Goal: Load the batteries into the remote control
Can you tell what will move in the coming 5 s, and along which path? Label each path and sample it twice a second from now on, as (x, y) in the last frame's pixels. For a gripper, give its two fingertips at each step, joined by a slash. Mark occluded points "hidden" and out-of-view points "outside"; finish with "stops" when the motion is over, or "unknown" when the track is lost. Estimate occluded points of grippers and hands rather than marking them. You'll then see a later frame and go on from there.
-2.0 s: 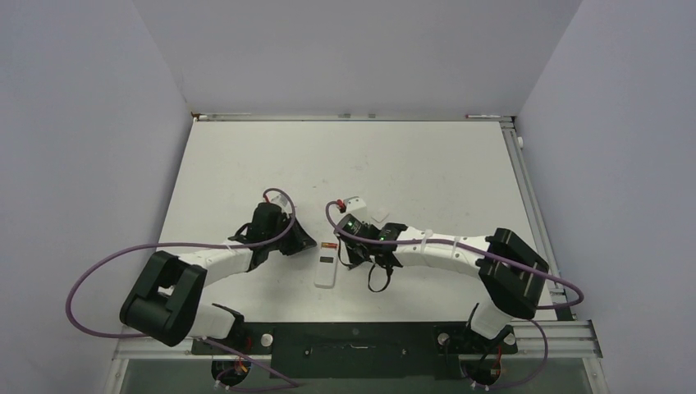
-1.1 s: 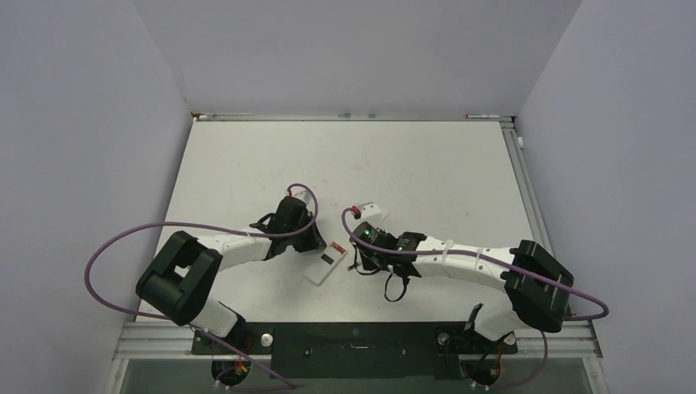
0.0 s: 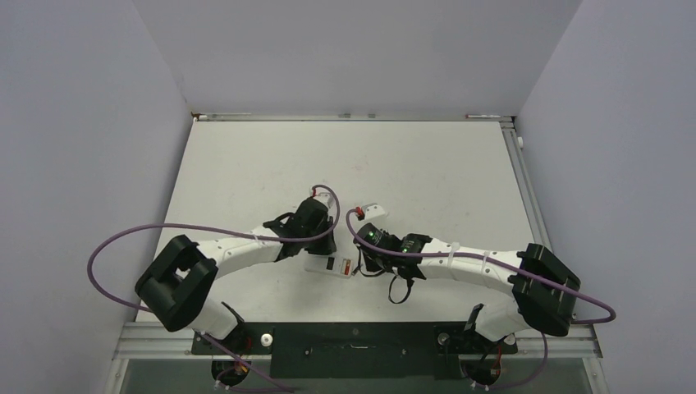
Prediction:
white remote control: (329, 264) (331, 264) (331, 262) (332, 257) (335, 253) stops
robot's left gripper: (331, 248)/(335, 248) (319, 258)/(324, 258) (312, 280)/(315, 280) (325, 270)/(327, 269) (324, 263)/(326, 262) (315, 259)/(318, 258) (308, 264)/(313, 263) (303, 269)/(313, 268) (303, 272)/(314, 271) stops
robot's right gripper: (366, 259)/(371, 257) (364, 253)/(368, 252) (352, 249)/(355, 248) (349, 253)/(353, 252) (349, 262)/(352, 260) (351, 260)/(356, 258) (356, 259)/(366, 252) (355, 263)/(364, 252) (357, 269)/(359, 255) (363, 270)/(361, 258) (364, 272)/(361, 262)

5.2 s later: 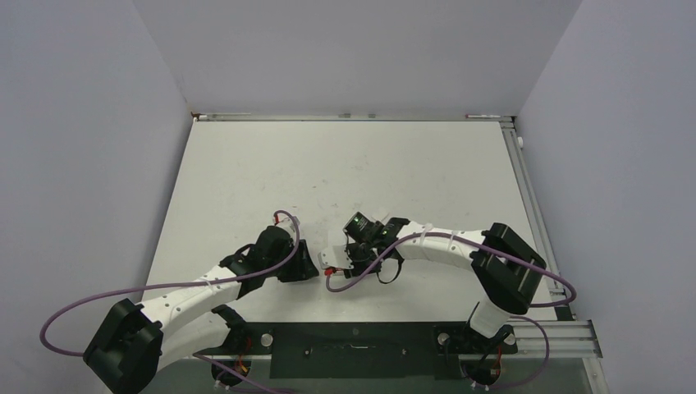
robot's right gripper: (362, 270)/(359, 259) (360, 269)/(357, 259) (359, 268)/(357, 261) (360, 270)/(359, 266) (364, 277)/(363, 273) (360, 271)/(360, 266) (351, 265)/(352, 261) (346, 265)/(347, 261) stops

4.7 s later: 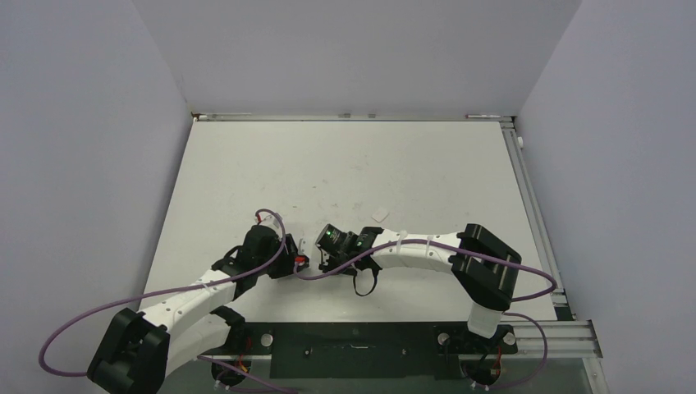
robot's left gripper: (294, 267)/(307, 263) (296, 267)/(308, 264) (299, 267)/(311, 264) (306, 265)/(316, 262) (317, 264)/(321, 263) (324, 264)/(327, 263) stops
robot's right gripper: (346, 268)/(346, 261) (344, 266)/(345, 257) (346, 261)/(350, 251) (352, 255)/(358, 247) (356, 246)/(360, 243) (349, 251)/(359, 247) (351, 259)/(359, 257) (347, 258)/(353, 257) (348, 260)/(353, 258) (347, 261)/(350, 259) (344, 261)/(347, 260)

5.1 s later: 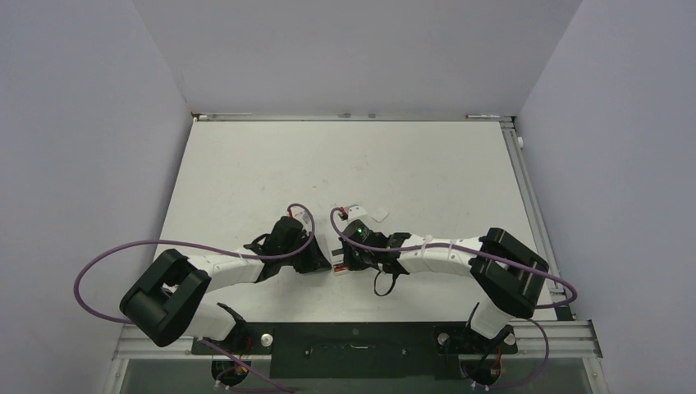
robot's left gripper: (328, 266)/(331, 265) (328, 266)/(331, 265) (328, 266)/(330, 266) (324, 266)/(328, 265) (317, 267)/(325, 265) (310, 255)/(323, 252) (298, 243)/(318, 241) (292, 241)/(315, 243) stops
robot's right gripper: (344, 261)/(347, 260) (340, 263)/(344, 262) (336, 264)/(340, 263) (341, 257)/(350, 252) (360, 228)/(377, 220) (374, 218)/(393, 208) (375, 219)/(400, 207) (373, 219)/(394, 207) (374, 222)/(391, 211) stops

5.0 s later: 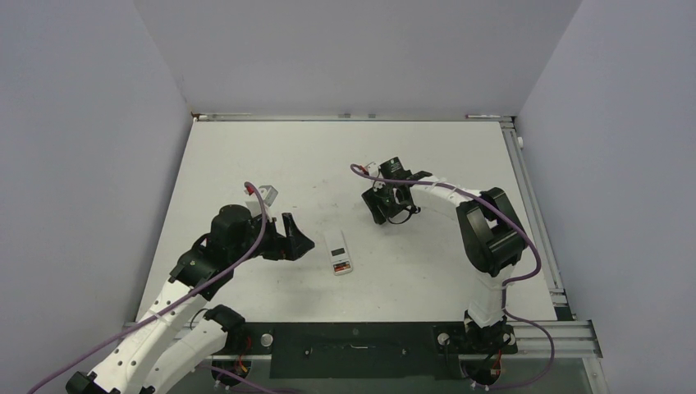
robot's left gripper: (290, 240)/(313, 242) (289, 240)/(313, 242) (290, 240)/(313, 242) (292, 245)/(315, 244) (305, 239)/(324, 236) (331, 225)/(346, 223) (336, 217)/(351, 215) (327, 223)/(344, 221) (308, 225)/(329, 226) (305, 233)/(326, 236) (305, 233)/(325, 236)
robot's right gripper: (375, 221)/(388, 212) (374, 223)/(386, 214) (371, 224)/(382, 216) (373, 232)/(385, 224) (371, 238)/(383, 229) (377, 242)/(381, 239) (385, 228)/(400, 223) (391, 209)/(415, 207) (388, 197)/(414, 200) stops

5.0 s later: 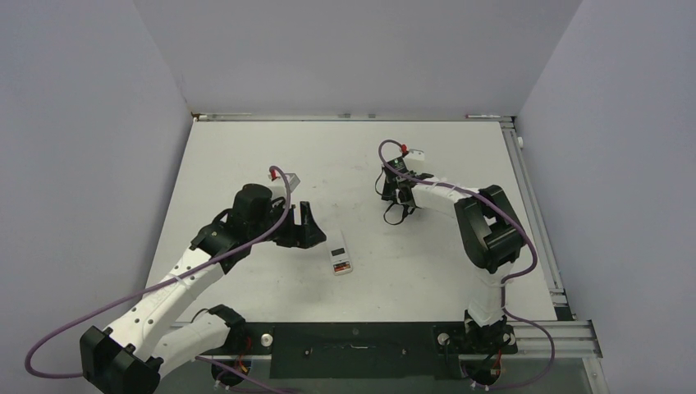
robot's left gripper: (304, 233)/(325, 236) (303, 232)/(324, 235) (303, 232)/(323, 234) (302, 232)/(322, 234) (303, 235)/(323, 237) (316, 247)/(333, 245) (330, 244)/(344, 242) (335, 238)/(345, 235) (338, 237)/(345, 235) stops
robot's right gripper: (393, 196)/(414, 200) (395, 196)/(413, 199) (395, 195)/(410, 198) (395, 195)/(409, 197) (392, 206)/(407, 208) (368, 211)/(384, 212) (350, 217)/(366, 217) (344, 220)/(359, 221) (339, 222)/(355, 223) stops

